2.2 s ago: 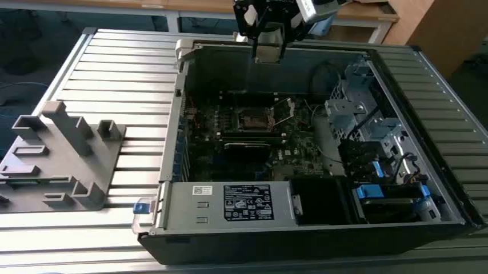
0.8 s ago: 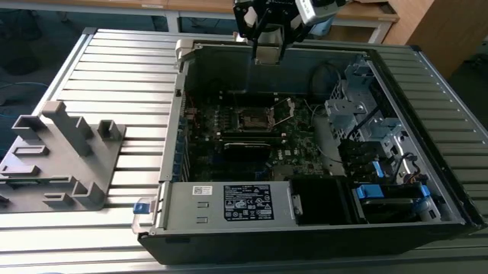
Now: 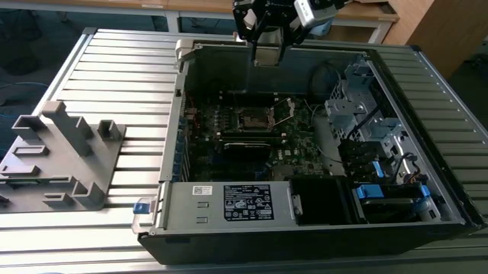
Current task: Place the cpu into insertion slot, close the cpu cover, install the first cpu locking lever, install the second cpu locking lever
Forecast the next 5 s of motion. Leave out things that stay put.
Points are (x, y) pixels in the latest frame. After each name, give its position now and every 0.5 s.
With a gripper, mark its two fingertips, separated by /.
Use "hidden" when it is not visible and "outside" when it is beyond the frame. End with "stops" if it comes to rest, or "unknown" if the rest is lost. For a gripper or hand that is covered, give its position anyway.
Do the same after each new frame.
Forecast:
silver CPU chip: (266, 57) (266, 57) (266, 58) (266, 59) (265, 61) (265, 64) (265, 67) (264, 68) (264, 71) (264, 73) (263, 76)
gripper: (276, 63)/(255, 63) (276, 63)/(254, 63) (276, 63)/(254, 63) (276, 63)/(254, 63) (275, 65)/(254, 65) (274, 69)/(253, 68) (274, 72)/(253, 72) (274, 72)/(253, 72) (274, 74)/(253, 74) (274, 77)/(253, 77) (273, 80)/(253, 80)

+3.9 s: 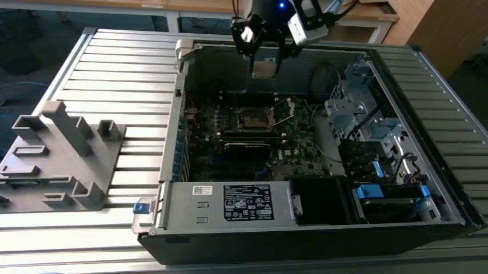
silver CPU chip: (264, 70) (264, 73) (263, 75) (263, 78) (263, 80) (263, 83) (262, 86) (262, 89) (261, 90) (260, 93) (260, 95)
gripper: (274, 74)/(253, 73) (274, 77)/(253, 77) (274, 80)/(253, 80) (273, 82)/(253, 83) (273, 83)/(253, 84) (273, 85)/(253, 85) (272, 88)/(253, 89) (271, 91)/(252, 91) (271, 92)/(252, 93) (271, 94)/(252, 95) (270, 96)/(251, 97)

